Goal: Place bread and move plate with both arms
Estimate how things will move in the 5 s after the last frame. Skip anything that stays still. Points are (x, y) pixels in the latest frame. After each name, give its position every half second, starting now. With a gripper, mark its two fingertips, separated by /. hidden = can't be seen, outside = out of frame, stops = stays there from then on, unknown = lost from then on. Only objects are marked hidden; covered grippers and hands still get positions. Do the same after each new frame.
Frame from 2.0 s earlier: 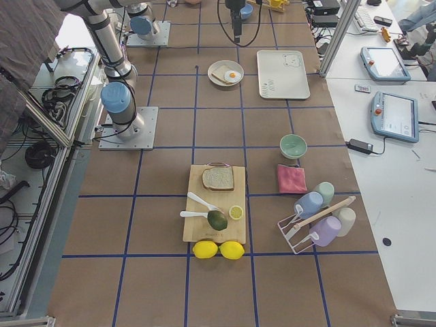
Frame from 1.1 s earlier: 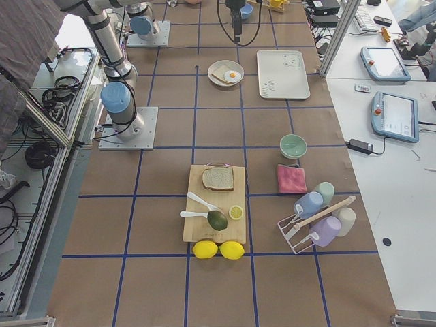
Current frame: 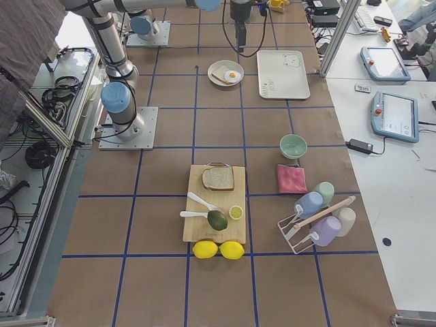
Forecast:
robot's right gripper: (238, 38)/(240, 51) (237, 41)/(239, 54) (237, 42)/(239, 55) (238, 40)/(240, 53) (237, 41)/(239, 54) (238, 44)/(240, 57) (238, 80)/(238, 94) (233, 130)/(231, 145) (230, 155)/(229, 172) (227, 162)/(226, 178) (223, 167)/(222, 181)

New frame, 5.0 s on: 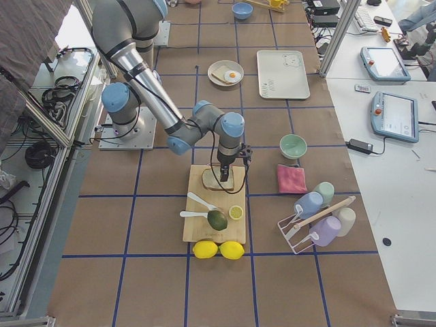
bread slice: (218, 178) (217, 181) (217, 185) (218, 187) (222, 188) (229, 178) (242, 150) (243, 106) (239, 71) (231, 65) (227, 65)
robot's right gripper: (223, 167)/(223, 181) (220, 171)/(220, 182) (218, 177)/(218, 179) (220, 178)/(220, 179) (224, 176)/(224, 177) (231, 168)/(231, 168) (245, 141)/(245, 141) (252, 88)/(252, 88) (241, 59)/(241, 59) (231, 53)/(231, 53) (227, 55)/(227, 55)

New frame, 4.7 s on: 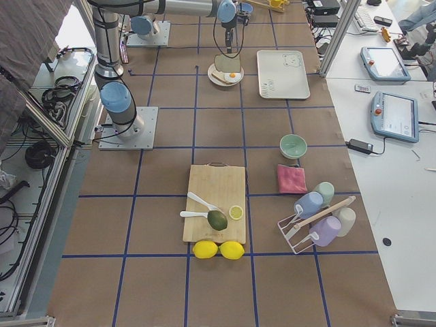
robot's left gripper: outside outside outside outside outside outside outside/(226, 1) (233, 10)/(232, 18) (231, 34)/(229, 40) (227, 48)/(226, 53) (226, 55)/(225, 60)
robot's right gripper: (229, 53)/(229, 53) (228, 56)/(228, 56) (228, 59)/(228, 59) (228, 59)/(228, 59) (230, 56)/(230, 58) (243, 52)/(241, 61) (249, 52)/(251, 64) (242, 43)/(246, 56) stops

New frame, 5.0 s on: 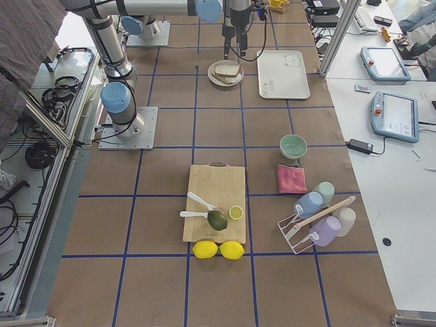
bread slice: (227, 70) (227, 70) (227, 70) (229, 68) (236, 60) (244, 53) (262, 53) (278, 56) (279, 62) (281, 68) (281, 68)
white plate with egg toast: (225, 73) (225, 73) (226, 73) (227, 72) (235, 63) (244, 56) (261, 56) (277, 58) (278, 65) (280, 71) (280, 72)
robot's left gripper: (226, 55)/(225, 60) (225, 60)/(225, 64) (225, 63)/(225, 63) (226, 59)/(226, 60) (232, 50)/(232, 51) (243, 43)/(243, 43) (258, 42)/(259, 42) (269, 49)/(269, 49) (272, 58)/(272, 58) (272, 59)/(273, 60) (271, 49)/(276, 52)

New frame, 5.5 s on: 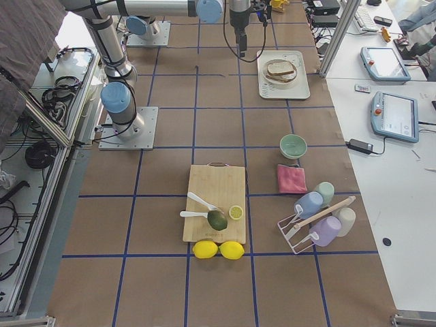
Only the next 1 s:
robot's left gripper: (261, 21)/(265, 28) (245, 0)/(247, 9) outside/(233, 1)

